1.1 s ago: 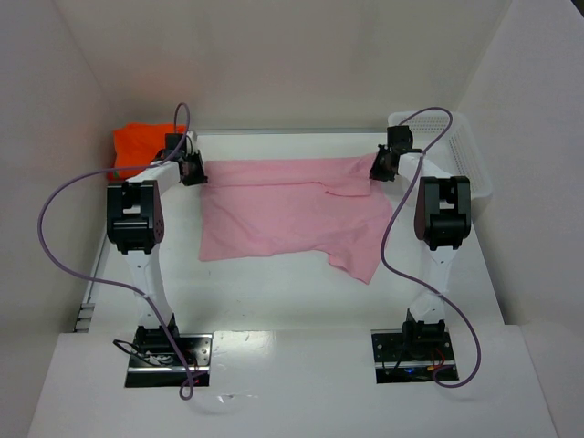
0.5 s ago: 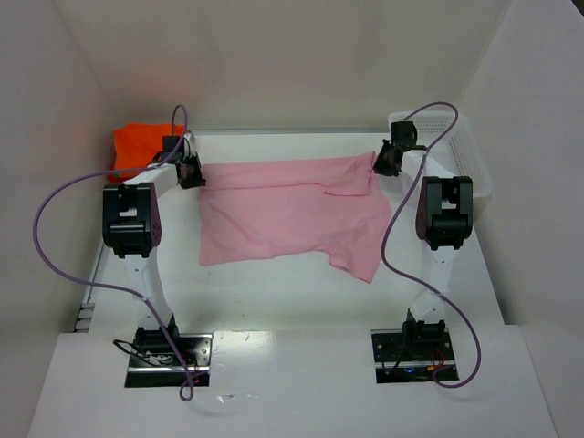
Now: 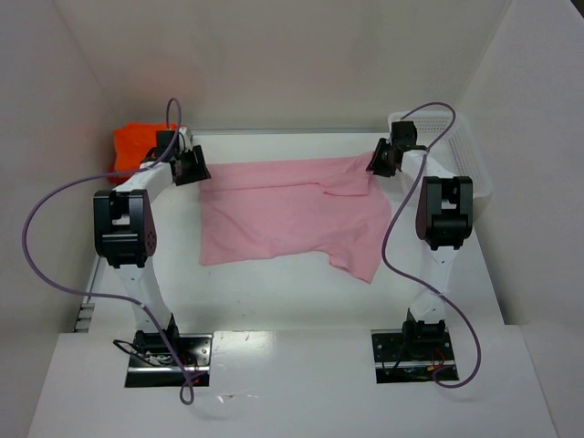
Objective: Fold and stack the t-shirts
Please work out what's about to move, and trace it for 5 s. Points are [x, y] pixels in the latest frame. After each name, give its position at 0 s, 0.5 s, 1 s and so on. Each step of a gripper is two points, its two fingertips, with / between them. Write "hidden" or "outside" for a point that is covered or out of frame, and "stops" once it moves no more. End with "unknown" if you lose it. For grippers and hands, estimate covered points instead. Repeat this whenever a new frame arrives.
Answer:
robot's left gripper: [194, 180]/[210, 176] [206, 164]/[206, 164] [219, 177]/[219, 177] [211, 170]/[211, 170] [213, 160]/[213, 160] [215, 161]/[215, 161] [187, 116]/[205, 113] [182, 176]/[210, 169] [190, 234]/[215, 223] [186, 248]/[205, 232] [185, 251]/[204, 234]
robot's right gripper: [368, 169]/[374, 172] [364, 141]/[364, 141] [359, 161]/[359, 161] [364, 165]/[364, 165] [362, 166]/[362, 166] [364, 175]/[364, 175] [355, 135]/[377, 138] [359, 173]/[387, 181] [366, 217]/[391, 232] [364, 233]/[387, 251] [369, 245]/[387, 259]

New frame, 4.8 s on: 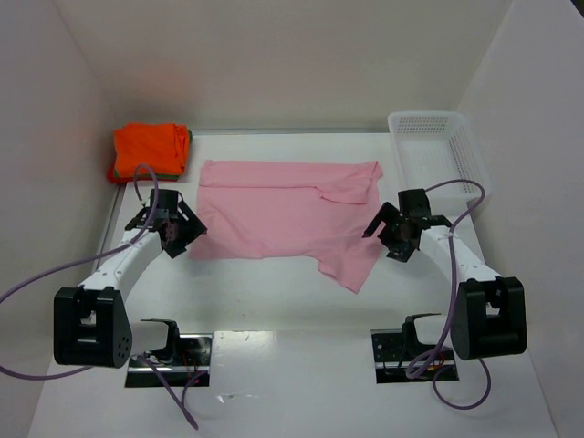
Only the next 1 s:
robot's right gripper: [365, 236]/[387, 254] [371, 247]/[386, 259] [373, 253]/[381, 260]

